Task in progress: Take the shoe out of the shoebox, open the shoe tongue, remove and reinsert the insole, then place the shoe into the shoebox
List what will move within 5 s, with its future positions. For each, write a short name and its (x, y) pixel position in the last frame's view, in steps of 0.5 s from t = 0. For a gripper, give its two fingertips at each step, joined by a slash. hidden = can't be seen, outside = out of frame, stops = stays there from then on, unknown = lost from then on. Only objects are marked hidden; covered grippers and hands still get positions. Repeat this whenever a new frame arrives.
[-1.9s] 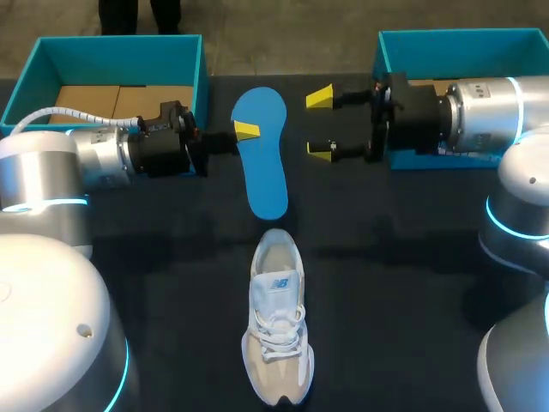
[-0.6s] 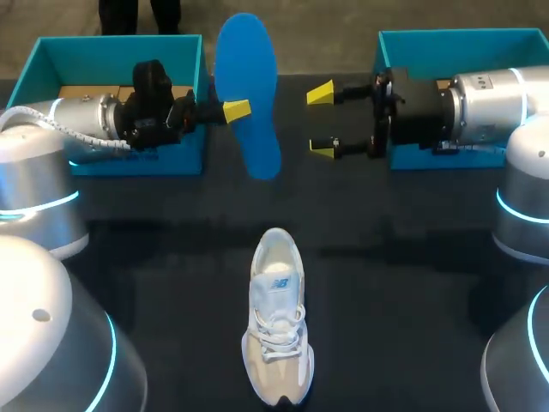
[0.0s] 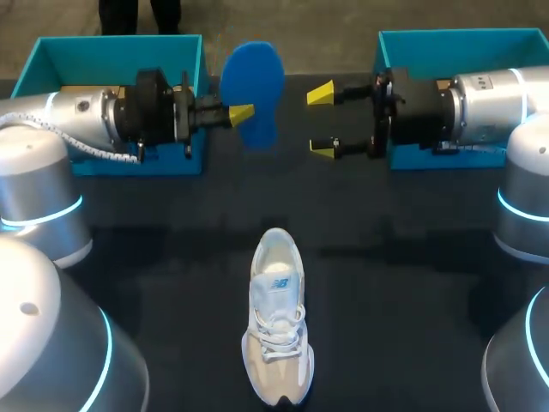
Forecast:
black and blue insole: (253, 92) (246, 117) (247, 124) (249, 127) (254, 124) (259, 121) (264, 119) (268, 117) (271, 116) (272, 115) (277, 114)
robot's left gripper: (253, 103)/(253, 106) (242, 122)/(242, 125) (247, 116)/(247, 119) (247, 120)/(247, 123) (252, 117)/(252, 119) (261, 112)/(261, 114) (264, 109)/(264, 111) (267, 110)/(267, 112) (268, 110)/(268, 112) (270, 110)/(270, 114) (239, 105)/(236, 141)
robot's right gripper: (307, 102)/(310, 143) (307, 102)/(310, 143) (307, 102)/(309, 143) (307, 102)/(310, 143) (298, 103)/(307, 141) (277, 115)/(287, 144) (259, 124)/(265, 142) (259, 128)/(263, 141) (269, 129)/(272, 139) (273, 132)/(273, 134) (283, 128)/(283, 130)

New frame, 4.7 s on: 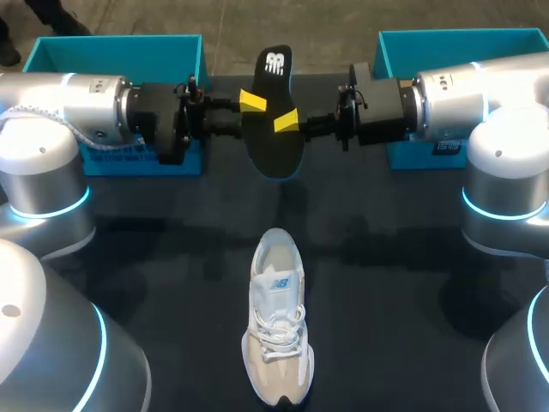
black and blue insole: (273, 115) (281, 113) (286, 114) (293, 125) (301, 136) (301, 141) (290, 154) (277, 163) (274, 166) (276, 172) (275, 179)
robot's left gripper: (264, 107)/(265, 122) (224, 110)/(216, 154) (217, 108)/(205, 152) (219, 135)/(197, 183) (208, 165)/(183, 215) (207, 172)/(182, 222) (197, 207)/(181, 252) (207, 214)/(195, 257) (207, 215)/(196, 258) (205, 221)/(195, 264) (207, 227)/(197, 269)
robot's right gripper: (275, 128)/(275, 130) (285, 133)/(286, 134) (289, 133)/(289, 134) (293, 153)/(293, 153) (306, 169)/(307, 168) (306, 172)/(306, 172) (290, 190)/(290, 189) (275, 198)/(276, 197) (276, 198)/(277, 198) (278, 204)/(278, 204) (277, 208)/(277, 207)

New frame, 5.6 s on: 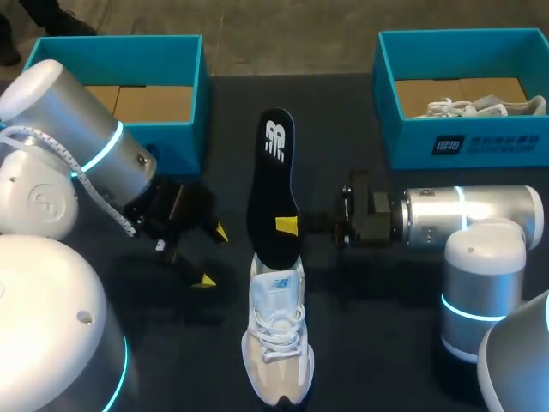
black and blue insole: (274, 191) (274, 196) (272, 199) (270, 202) (270, 206) (273, 213) (275, 222) (276, 232) (276, 239) (275, 243) (272, 242)
robot's left gripper: (221, 243)/(211, 283) (230, 245)/(220, 284) (228, 248)/(219, 288) (228, 252)/(219, 292) stops
robot's right gripper: (276, 224)/(276, 223) (276, 227)/(276, 226) (274, 231)/(274, 230) (272, 233)/(272, 232) (271, 235)/(271, 234) (274, 241)/(274, 240) (277, 250)/(277, 249) (276, 260)/(277, 259) (277, 268)/(278, 268) stops

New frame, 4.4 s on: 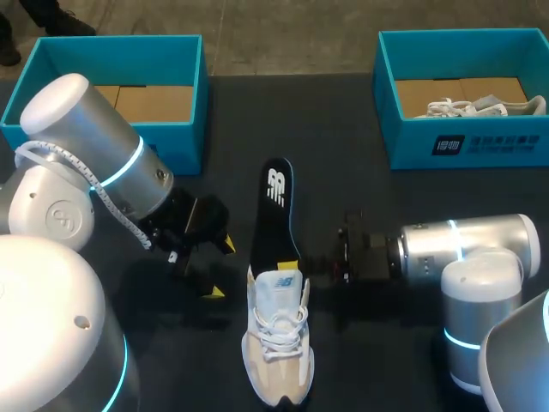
black and blue insole: (275, 243) (273, 242) (271, 241) (272, 242) (272, 243) (272, 245) (273, 248) (276, 255) (275, 261) (274, 266) (274, 270)
robot's right gripper: (278, 270)/(279, 270) (277, 268)/(277, 267) (273, 267)/(274, 263) (267, 262)/(269, 256) (260, 252)/(262, 246) (262, 244)/(263, 241) (265, 247)/(265, 246) (268, 254)/(269, 254) (268, 266)/(269, 265) (269, 272)/(269, 271) (265, 262)/(267, 257)

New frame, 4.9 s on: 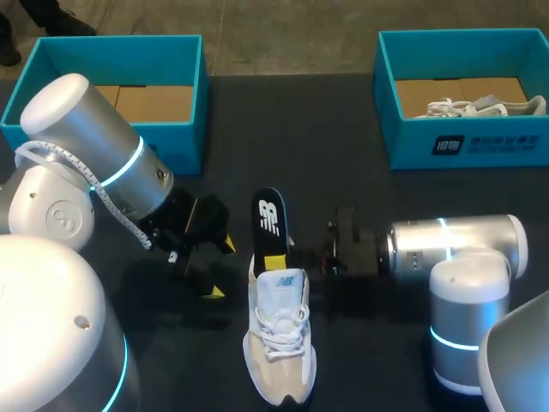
black and blue insole: (274, 270) (274, 274) (274, 279) (274, 286) (273, 289) (272, 289) (274, 294) (276, 303) (277, 303) (277, 305) (278, 308)
robot's right gripper: (265, 264)/(267, 260) (267, 249)/(269, 246) (269, 252)/(269, 251) (269, 269)/(269, 269) (266, 266)/(267, 263) (263, 250)/(264, 248) (266, 254)/(266, 254) (269, 268)/(269, 268) (265, 261)/(267, 256) (267, 255)/(267, 255) (268, 267)/(268, 267)

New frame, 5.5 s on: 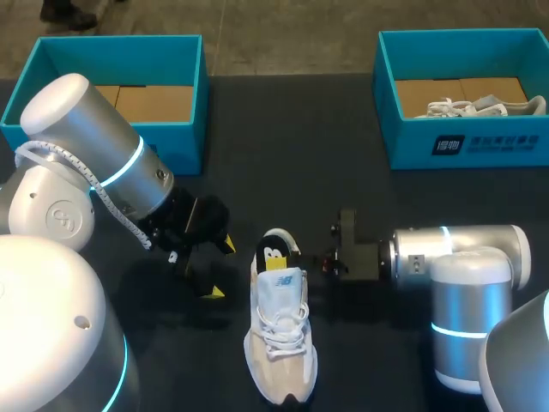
robot's right gripper: (266, 265)/(269, 262) (268, 256)/(269, 255) (267, 266)/(267, 266) (264, 267)/(267, 264) (261, 260)/(266, 255) (263, 254)/(268, 248) (264, 247)/(270, 239) (267, 237)/(273, 229) (274, 235)/(276, 233) (279, 233)/(281, 231) (283, 233)/(283, 233)

